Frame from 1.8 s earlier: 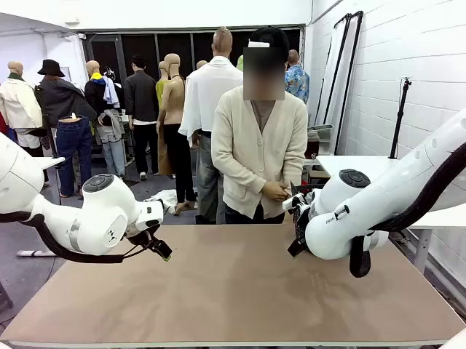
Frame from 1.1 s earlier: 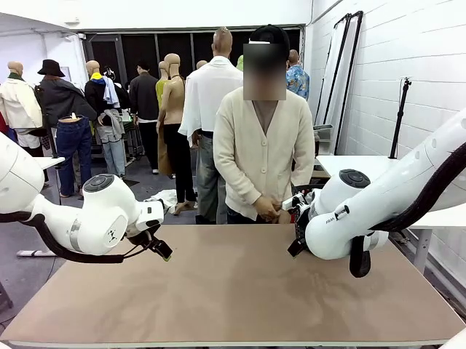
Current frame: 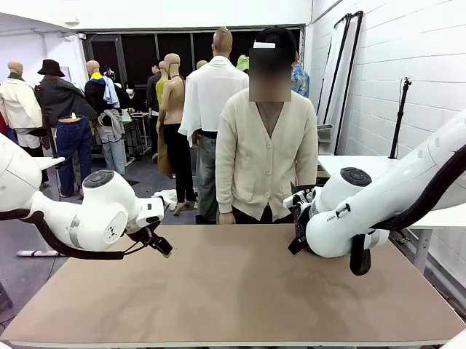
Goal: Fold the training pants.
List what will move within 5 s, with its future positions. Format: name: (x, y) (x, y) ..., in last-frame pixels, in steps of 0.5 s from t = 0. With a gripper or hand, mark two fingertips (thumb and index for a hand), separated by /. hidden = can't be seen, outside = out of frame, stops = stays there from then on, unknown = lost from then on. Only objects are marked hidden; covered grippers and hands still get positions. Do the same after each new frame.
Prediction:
gray training pants: hidden (325, 213) (325, 213) (325, 213) (325, 213) (325, 213) (325, 213) (327, 210) (328, 180) (327, 131) (326, 82)
hand on the left: (234, 225)/(231, 234) (232, 226)/(229, 235) (231, 226)/(228, 235) (231, 225)/(228, 234) (245, 209)/(242, 218) (283, 178)/(285, 187) (315, 184)/(315, 193) (321, 195)/(317, 203) (306, 151)/(303, 158) (278, 84)/(277, 86) (251, 16)/(252, 14)
hand on the right: outside outside outside (293, 213)/(295, 222) outside outside outside outside outside outside (363, 39)/(363, 52)
robot's left gripper: (167, 254)/(148, 243) (164, 227)/(144, 216) (158, 215)/(138, 204) (155, 209)/(134, 198) stops
robot's right gripper: (312, 240)/(293, 252) (314, 216)/(294, 228) (315, 195)/(295, 206) (317, 188)/(298, 200) stops

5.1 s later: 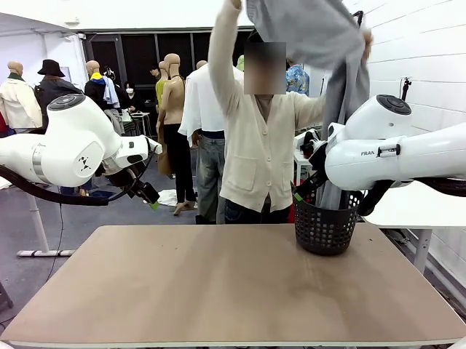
gray training pants: (325, 73) (255, 90) (204, 113) (227, 161) (248, 202) (248, 218) (234, 170) (231, 150) (238, 146) (238, 157) (235, 161)
hand on the left: (245, 2)/(247, 0) outside outside outside (220, 139)/(219, 146) (214, 169)/(214, 176) (189, 95)/(189, 106) (186, 62)/(188, 75) (183, 47)/(182, 59) (183, 60)/(178, 69) (176, 67)/(173, 77)
hand on the right: (363, 39)/(363, 52) (280, 47)/(279, 59) (219, 63)/(217, 75) (245, 119)/(243, 129) (267, 164)/(266, 171) (273, 178)/(274, 186) (275, 93)/(274, 105) (280, 61)/(279, 74) (286, 58)/(285, 72) (288, 72)/(289, 86) (281, 76)/(279, 88)

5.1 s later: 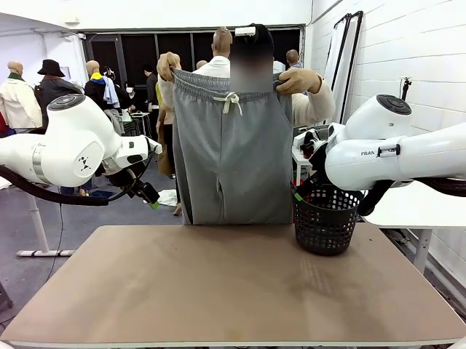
gray training pants: (234, 161) (237, 171) (245, 176) (252, 177) (252, 176) (244, 174) (239, 173) (235, 173) (228, 164) (221, 155) (228, 157)
hand on the left: (175, 68)/(172, 79) (198, 82)/(205, 82) (225, 98)/(234, 99) (234, 110)/(240, 110) (228, 113)/(229, 112) (214, 106)/(211, 106) (225, 101)/(228, 108) (229, 100)/(233, 108) (230, 80)/(231, 88) (231, 60)/(228, 67) (233, 64)/(233, 71)
hand on the right: (280, 77)/(277, 89) (268, 90)/(263, 94) (258, 99)/(255, 104) (260, 101)/(258, 105) (260, 101)/(258, 105) (255, 101)/(250, 107) (255, 100)/(249, 108) (245, 107)/(241, 117) (248, 140)/(244, 149) (251, 173)/(246, 180) (258, 171)/(252, 178)

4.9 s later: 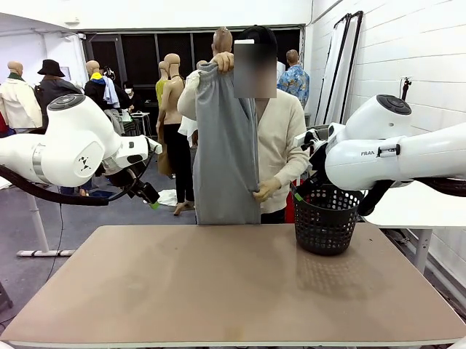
gray training pants: (227, 156) (232, 159) (237, 164) (248, 170) (251, 170) (247, 172) (234, 174) (230, 171) (230, 160) (231, 150) (237, 160)
hand on the left: (232, 63)/(232, 70) (240, 69)/(239, 77) (238, 79)/(240, 84) (229, 87)/(234, 86) (231, 98)/(239, 102) (227, 113)/(232, 118) (227, 106)/(230, 114) (239, 101)/(238, 109) (243, 82)/(244, 94) (246, 68)/(246, 81) (257, 84)/(257, 96)
hand on the right: (259, 185)/(253, 193) (255, 111)/(248, 117) (255, 88)/(249, 93) (256, 96)/(250, 103) (259, 93)/(255, 99) (259, 97)/(258, 103) (245, 100)/(242, 110) (266, 97)/(255, 104) (279, 170)/(278, 178) (288, 193)/(290, 202) outside

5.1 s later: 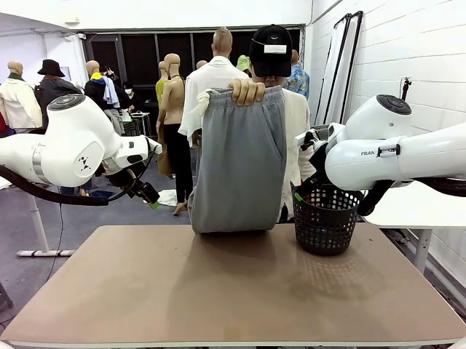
gray training pants: (239, 163) (236, 171) (235, 177) stops
hand on the left: (260, 88)/(259, 100) (256, 99)/(254, 112) (253, 107)/(250, 119) (250, 110)/(248, 122) (252, 111)/(250, 123) (254, 112)/(252, 124) stops
robot's left gripper: (155, 206)/(134, 195) (155, 206)/(134, 195) (155, 206)/(134, 195) (154, 207)/(134, 195) (160, 210)/(144, 195) (158, 224)/(149, 206) (157, 225)/(149, 206) (156, 225)/(149, 206) (159, 218)/(159, 198) (168, 213)/(171, 192) (169, 213)/(172, 191)
robot's right gripper: (317, 185)/(298, 197) (317, 185)/(298, 197) (317, 185)/(298, 197) (315, 186)/(298, 200) (306, 193)/(297, 211) (301, 195)/(295, 214) (301, 195)/(296, 215) (300, 192)/(295, 212) (290, 187)/(291, 206) (284, 191)/(286, 209) (286, 189)/(287, 207)

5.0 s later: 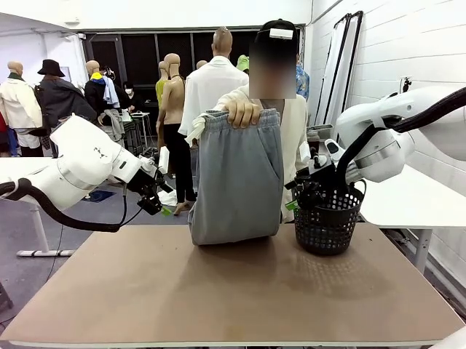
robot's left gripper: (169, 213)/(172, 191) (173, 208)/(174, 187) (181, 204)/(183, 182) (187, 197)/(189, 176) (193, 190)/(194, 169) (198, 186)/(198, 167) (199, 184)/(199, 166) (202, 180)/(202, 162) (206, 173)/(206, 155) (211, 169)/(209, 154) (215, 163)/(213, 148)
robot's right gripper: (286, 189)/(287, 207) (286, 187)/(287, 205) (284, 178)/(283, 195) (282, 178)/(284, 195) (280, 174)/(282, 190) (276, 168)/(279, 185) (276, 167)/(278, 185) (274, 165)/(277, 183) (268, 151)/(271, 169) (266, 147)/(270, 163) (264, 148)/(268, 163)

